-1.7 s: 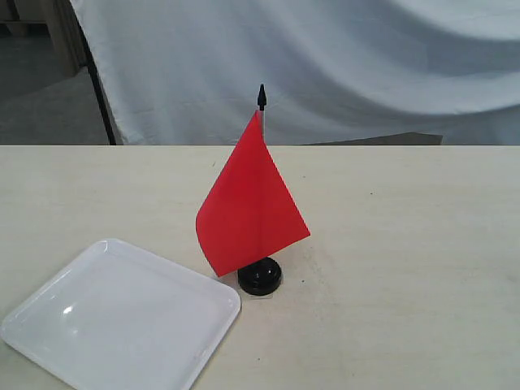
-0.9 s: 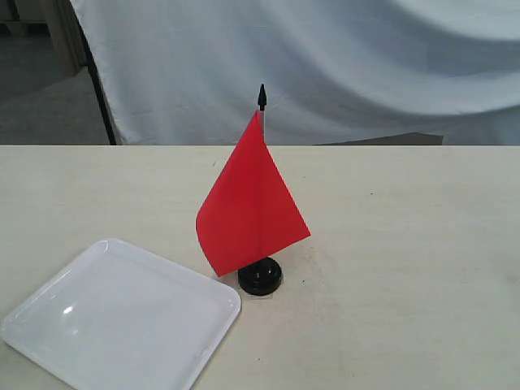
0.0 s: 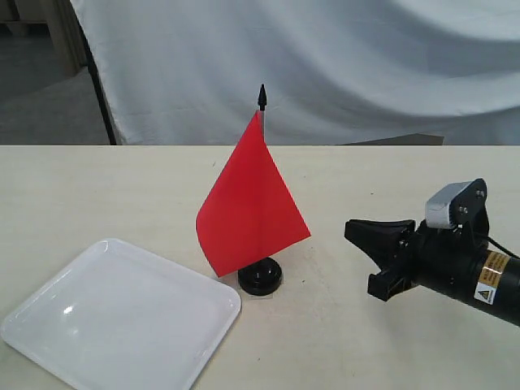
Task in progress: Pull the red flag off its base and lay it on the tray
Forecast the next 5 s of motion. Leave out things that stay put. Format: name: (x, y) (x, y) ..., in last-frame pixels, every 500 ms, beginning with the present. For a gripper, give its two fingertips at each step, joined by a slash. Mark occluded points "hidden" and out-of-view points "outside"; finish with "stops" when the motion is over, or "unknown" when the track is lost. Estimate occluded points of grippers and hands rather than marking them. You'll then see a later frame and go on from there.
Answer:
red flag with pole: (252, 205) (252, 205) (251, 205) (252, 197) (245, 170) (241, 144) (178, 189) (155, 251) (150, 287) (154, 289) (157, 292)
robot's right gripper: (356, 208)/(356, 208) (292, 224)/(338, 189) (240, 217)/(274, 176) (246, 206)/(247, 204) (242, 189)/(244, 187) (242, 150)/(244, 147) (188, 206)/(190, 203) (171, 256)/(173, 252) (157, 295)/(159, 292) (156, 298)/(160, 290) (114, 307)/(142, 259)

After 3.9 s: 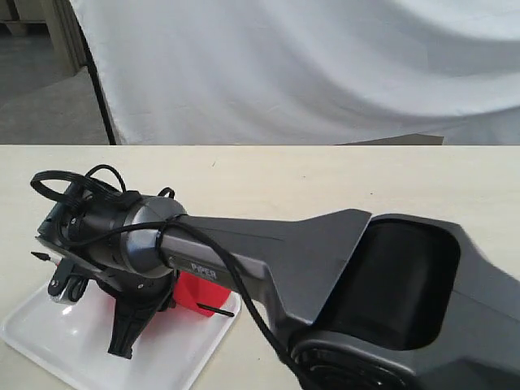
red flag with pole: (149, 286) (153, 289) (156, 292) stops
robot's right gripper: (155, 288)/(156, 285) (157, 296)/(159, 292) (124, 315)/(151, 267) (123, 270)/(126, 265) (215, 230)/(216, 230) outside outside outside outside outside outside

